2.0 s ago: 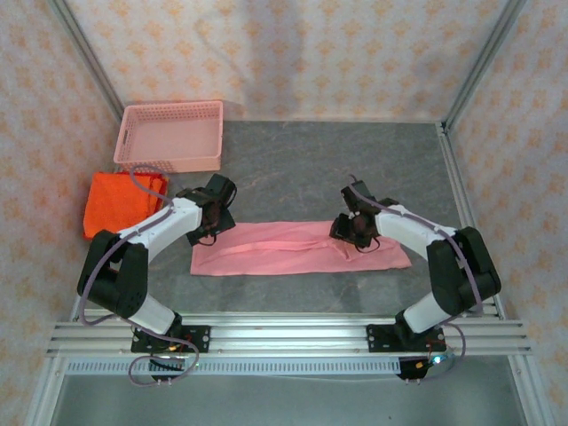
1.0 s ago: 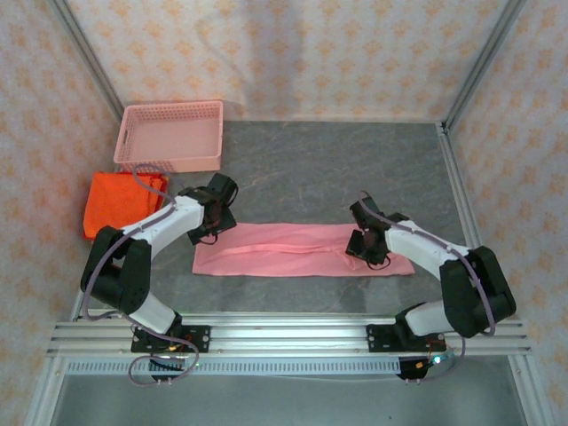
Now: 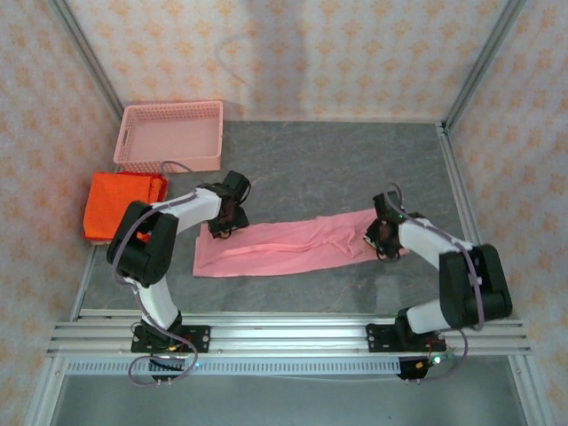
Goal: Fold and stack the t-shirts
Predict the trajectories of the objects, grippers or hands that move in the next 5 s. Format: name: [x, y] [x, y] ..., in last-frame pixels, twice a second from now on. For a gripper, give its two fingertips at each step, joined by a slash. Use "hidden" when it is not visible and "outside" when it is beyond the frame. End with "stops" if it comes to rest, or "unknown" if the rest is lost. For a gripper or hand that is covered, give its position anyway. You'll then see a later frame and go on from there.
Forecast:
pink t-shirt: [296, 244] [279, 222] [276, 221] [274, 219] [272, 217] [269, 213] [266, 210] [264, 209] [268, 209] [281, 213] [283, 214]
robot's left gripper: [222, 232]/[239, 226] [216, 249]/[233, 242] [211, 248]/[234, 238] [213, 225]/[239, 218] [207, 231]/[236, 224] [206, 244]/[235, 236] [193, 235]/[225, 226] [191, 228]/[223, 220] [190, 228]/[222, 220] [202, 227]/[232, 219] [224, 236]/[253, 229]
robot's right gripper: [373, 242]/[377, 246] [348, 177]/[353, 180] [334, 162]/[344, 168] [338, 175]/[344, 180] [325, 170]/[326, 172] [292, 150]/[300, 155] [302, 172]/[321, 182] [276, 248]/[282, 250] [277, 247]/[277, 247] [306, 252]/[306, 252] [302, 244]/[317, 250]

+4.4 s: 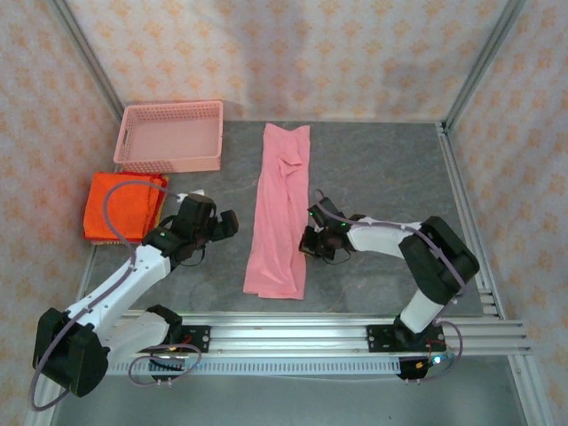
pink t-shirt: [280, 213] [283, 214] [285, 215] [286, 216] [286, 216] [286, 216] [286, 209] [286, 199] [287, 189] [287, 186] [287, 184]
robot's left gripper: [199, 227]/[230, 219] [218, 232]/[247, 225] [239, 275]/[267, 272] [250, 291]/[266, 288] [256, 289]/[267, 287] [259, 292]/[259, 292] [259, 285]/[259, 285] [260, 252]/[260, 252] [259, 218]/[259, 218] [259, 205]/[259, 205] [260, 196]/[260, 196]
robot's right gripper: [303, 250]/[303, 250] [302, 246]/[315, 251] [312, 272]/[324, 280] [305, 289]/[314, 295] [307, 294]/[307, 294] [305, 292]/[305, 292] [302, 281]/[302, 282] [301, 248]/[302, 248] [307, 218]/[308, 219] [307, 203]/[307, 204] [306, 191]/[306, 191]

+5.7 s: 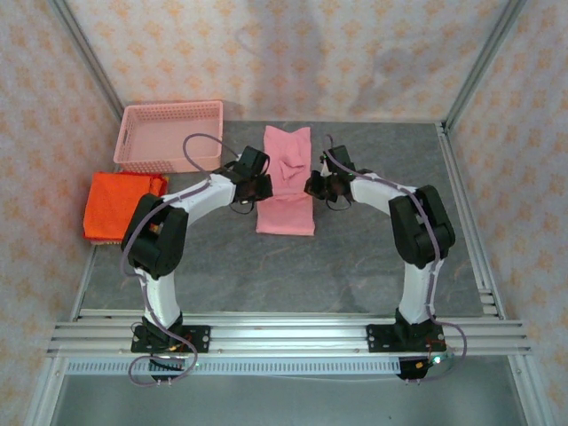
pink t-shirt: [287, 182] [287, 182] [287, 182] [289, 181] [290, 180] [290, 188] [289, 201] [288, 213] [289, 222] stops
robot's left gripper: [263, 191]/[263, 191] [248, 195]/[276, 188] [239, 203]/[262, 197] [238, 211]/[259, 206] [252, 195]/[265, 191] [274, 178]/[274, 178] [268, 189]/[269, 189] [265, 216]/[266, 216] [258, 226]/[267, 223] [238, 244]/[267, 238] [243, 279]/[269, 272]
robot's right gripper: [307, 190]/[307, 190] [302, 183]/[315, 189] [281, 188]/[290, 192] [285, 189]/[288, 191] [289, 178]/[297, 182] [296, 180]/[299, 181] [299, 187]/[302, 188] [304, 214]/[307, 215] [310, 230]/[314, 232] [320, 239]/[333, 245] [318, 275]/[330, 284]

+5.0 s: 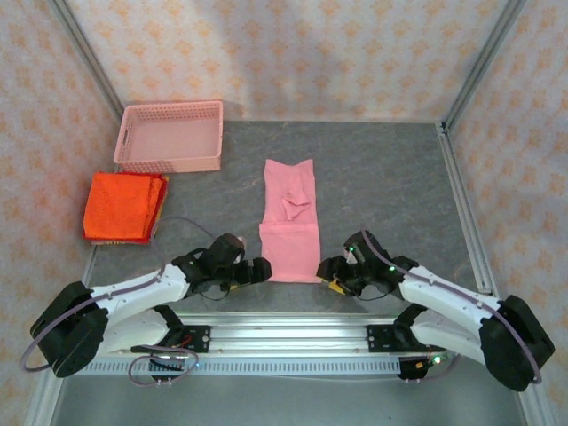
pink t-shirt: [290, 224] [290, 224] [290, 224] [290, 224] [290, 224] [290, 224] [291, 225] [293, 229] [295, 226] [295, 209] [295, 202]
robot's left gripper: [243, 278]/[269, 272] [244, 279]/[269, 272] [244, 279]/[269, 272] [244, 279]/[269, 272] [247, 279]/[266, 273] [260, 280]/[275, 275] [265, 279]/[271, 277] [268, 277]/[268, 277] [269, 267]/[269, 267] [269, 223]/[269, 223] [273, 188]/[273, 188]
robot's right gripper: [318, 275]/[330, 284] [312, 275]/[323, 284] [316, 279]/[321, 284] [314, 276]/[318, 279] [315, 275]/[315, 275] [315, 275]/[315, 275] [316, 276]/[316, 276] [318, 280]/[318, 280] [313, 272]/[313, 272] [310, 221]/[310, 222] [314, 186]/[314, 187]

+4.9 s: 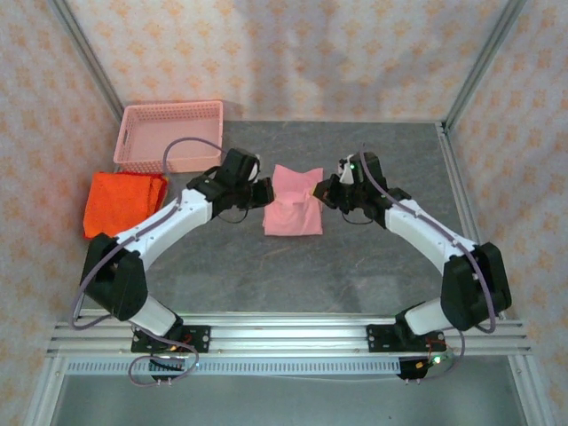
pink t-shirt: [295, 202] [296, 200] [296, 195] [296, 190] [296, 189] [296, 189] [290, 203] [285, 211] [282, 212] [278, 212] [255, 216]
robot's left gripper: [272, 196]/[272, 196] [281, 175]/[281, 175] [280, 167]/[280, 167] [271, 165]/[289, 160] [267, 172]/[289, 165] [278, 178]/[283, 176] [273, 195]/[277, 194] [248, 193]/[270, 187] [222, 207]/[250, 199] [155, 198]/[182, 181] [112, 206]/[130, 181]
robot's right gripper: [313, 193]/[313, 193] [319, 178]/[319, 179] [317, 167]/[317, 167] [311, 157]/[319, 165] [317, 152]/[328, 161] [320, 180]/[325, 183] [316, 194]/[317, 195] [311, 190]/[324, 197] [298, 206]/[310, 211] [294, 212]/[301, 215] [269, 214]/[276, 217]

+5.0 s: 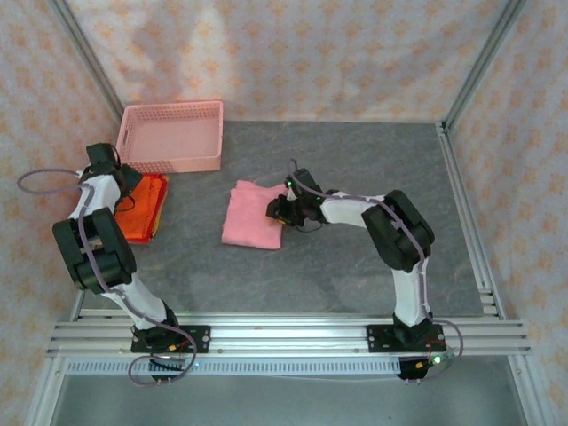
orange-topped stack of folded shirts: [125, 207] [134, 202] [150, 203] stops
robot's left gripper: [112, 206]/[130, 181] [126, 207]/[139, 180] [146, 206]/[159, 180] [157, 199]/[181, 178] [191, 201]/[221, 192] [205, 210]/[233, 202] [220, 224]/[238, 219] [220, 221]/[242, 216] [217, 213]/[237, 209] [225, 214]/[230, 212] [234, 210]/[234, 210]
robot's right gripper: [268, 214]/[275, 217] [260, 215]/[267, 218] [260, 215]/[267, 218] [258, 204]/[271, 209] [267, 209]/[276, 212] [269, 214]/[273, 216] stops

